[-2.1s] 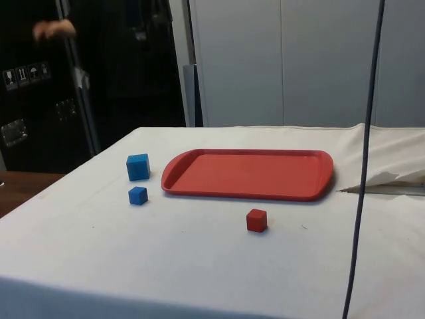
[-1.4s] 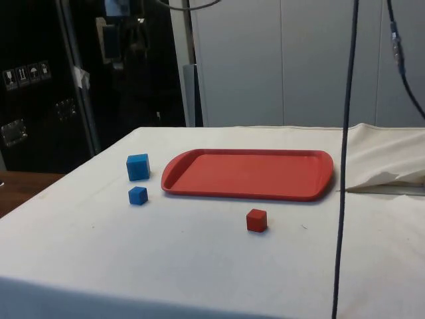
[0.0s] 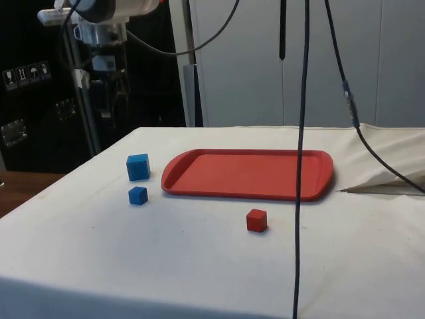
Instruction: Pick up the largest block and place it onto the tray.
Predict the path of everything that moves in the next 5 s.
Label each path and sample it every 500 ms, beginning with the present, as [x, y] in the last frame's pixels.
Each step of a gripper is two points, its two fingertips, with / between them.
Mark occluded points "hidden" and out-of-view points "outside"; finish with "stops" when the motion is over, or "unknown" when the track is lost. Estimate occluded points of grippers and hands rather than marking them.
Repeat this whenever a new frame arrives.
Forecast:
large blue cube: [138, 167] [138, 167] [138, 167] [138, 167] [138, 166] [138, 166] [137, 158] [135, 150] [129, 132] [132, 118] [136, 110]
robot gripper: [107, 119]/[120, 106] [117, 143]/[126, 129] [128, 160]/[134, 146] [135, 170]/[139, 157] [136, 172]/[139, 161] [136, 172]/[139, 161] [134, 163]/[138, 153] [132, 154]/[136, 145] [127, 135]/[131, 126] [129, 120]/[134, 112] [133, 111]/[138, 104]

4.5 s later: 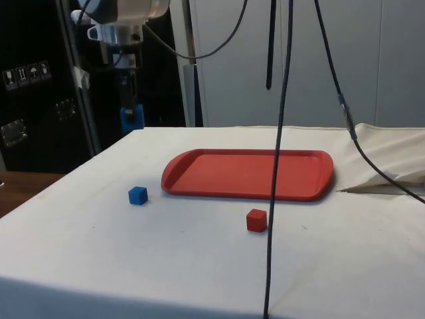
large blue cube: [132, 118] [136, 110] [144, 108] [151, 111] [158, 113] [167, 114] [176, 115] [186, 116] [194, 116] [202, 116] [209, 117]
robot gripper: [129, 120]/[134, 112] [133, 111]/[138, 104] [142, 109]/[146, 103] [149, 112]/[153, 105] [155, 114]/[160, 107] [164, 114]/[168, 108] [173, 115]/[177, 109] [184, 116]/[187, 110] [193, 116]/[195, 110] [201, 117]/[203, 110] [207, 119]/[209, 112]

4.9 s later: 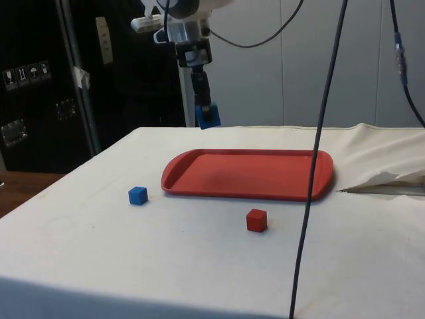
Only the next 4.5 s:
large blue cube: [208, 116] [211, 121] [218, 133] [224, 146] [230, 158] [234, 164] stops
robot gripper: [207, 118]/[209, 111] [211, 123]/[212, 116] [217, 137]/[218, 128] [224, 151]/[225, 141] [229, 163]/[231, 153] [233, 171]/[235, 159] [232, 171]/[234, 159] [226, 161]/[228, 148] [219, 150]/[222, 136] [214, 144]/[218, 129]

